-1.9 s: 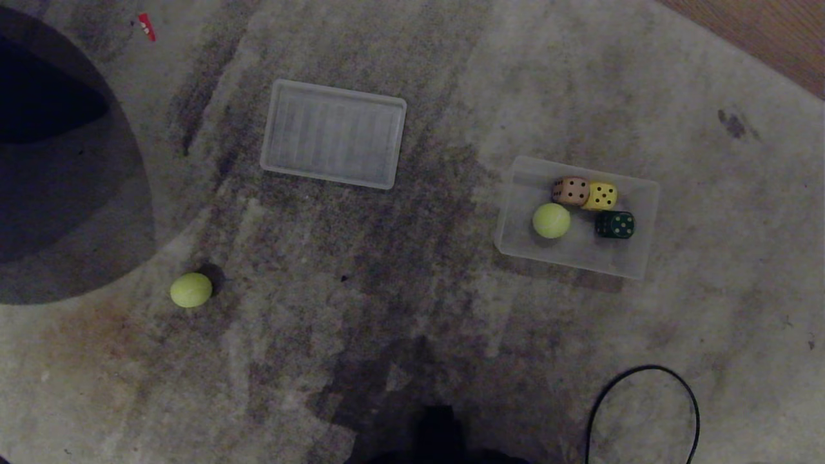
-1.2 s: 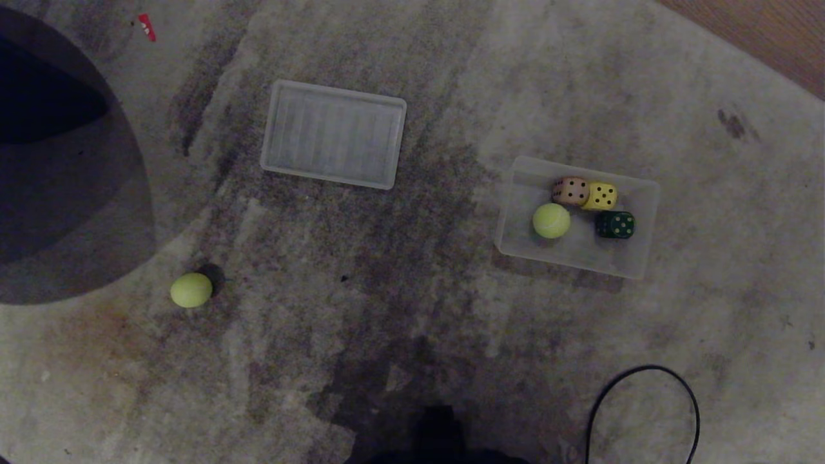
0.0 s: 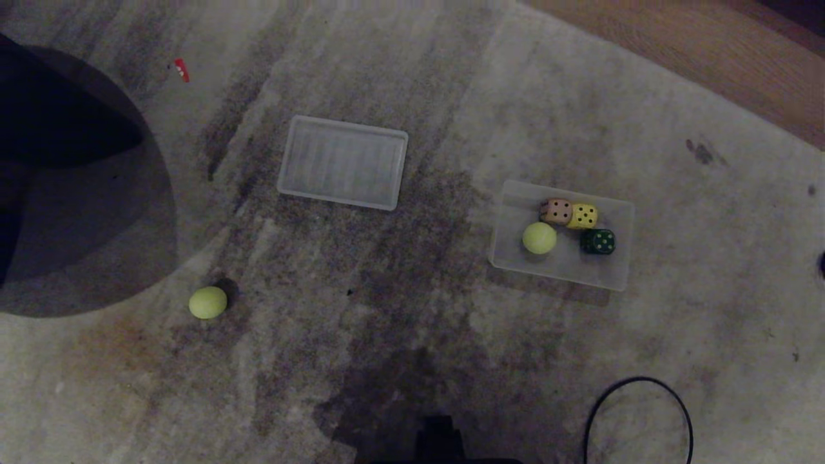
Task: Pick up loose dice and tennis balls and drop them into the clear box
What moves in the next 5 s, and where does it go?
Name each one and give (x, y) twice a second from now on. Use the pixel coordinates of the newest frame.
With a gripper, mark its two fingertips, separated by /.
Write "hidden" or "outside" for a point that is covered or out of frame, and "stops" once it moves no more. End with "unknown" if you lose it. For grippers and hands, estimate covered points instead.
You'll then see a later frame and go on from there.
yellow tennis ball: (208, 303) (221, 315) (231, 328) (240, 343) (246, 359) (252, 375) (256, 392) (259, 409) (261, 427) (264, 430) (298, 410)

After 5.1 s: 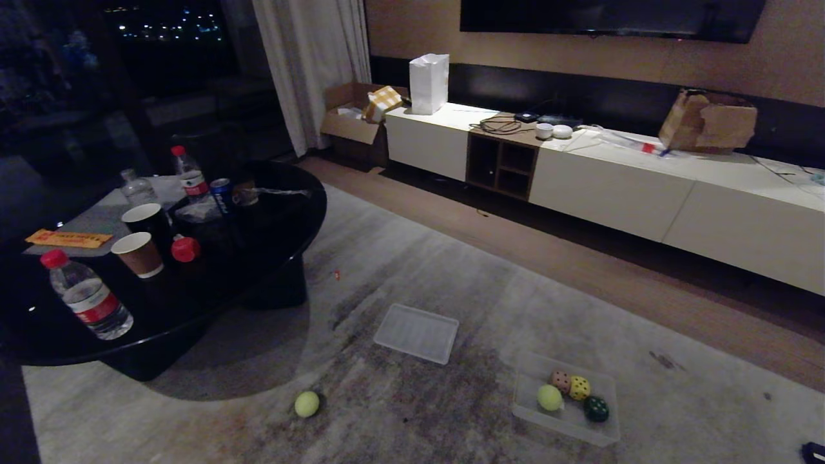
yellow tennis ball: (307, 405) (374, 379) (440, 371) (485, 373) (495, 375) (497, 385) (500, 398) (501, 386) (502, 370) (504, 353) (506, 335)

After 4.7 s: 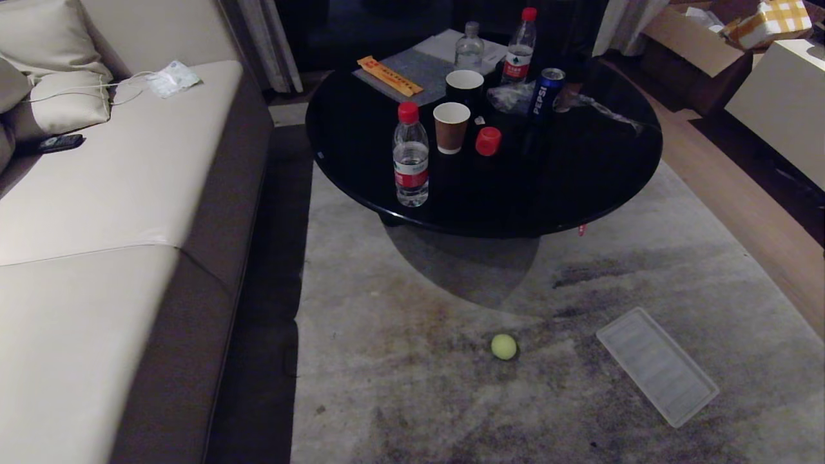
yellow tennis ball: (504, 347) (506, 330) (510, 313) (514, 296) (520, 281) (526, 266) (535, 251) (542, 242) stops
robot's right gripper: outside outside outside outside outside outside outside outside outside (741, 365)/(742, 365) (605, 286)/(606, 286)

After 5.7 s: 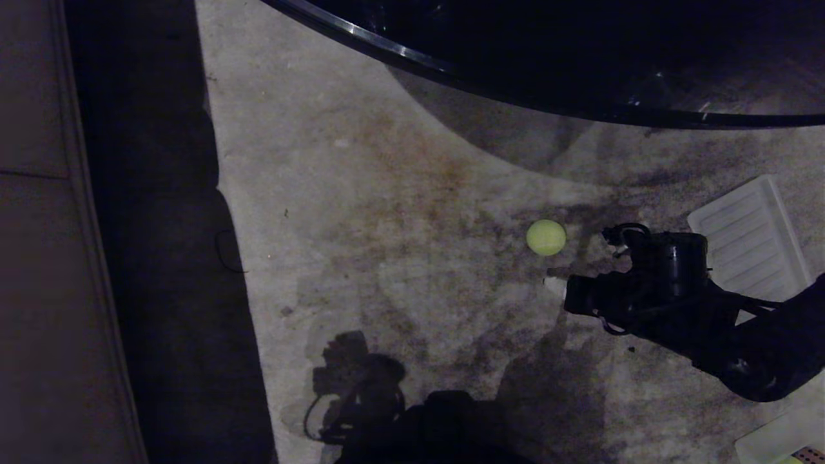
yellow tennis ball: (545, 238) (545, 238) (550, 241) (555, 243) (561, 246) (659, 317) (793, 432) hidden hidden hidden hidden
robot's right gripper: (548, 283)/(581, 286) (529, 255)/(571, 260) (516, 237)/(560, 244) (523, 231)/(549, 235) (540, 242)/(568, 245) (627, 309)/(662, 310) (759, 437)/(803, 432) outside outside outside outside

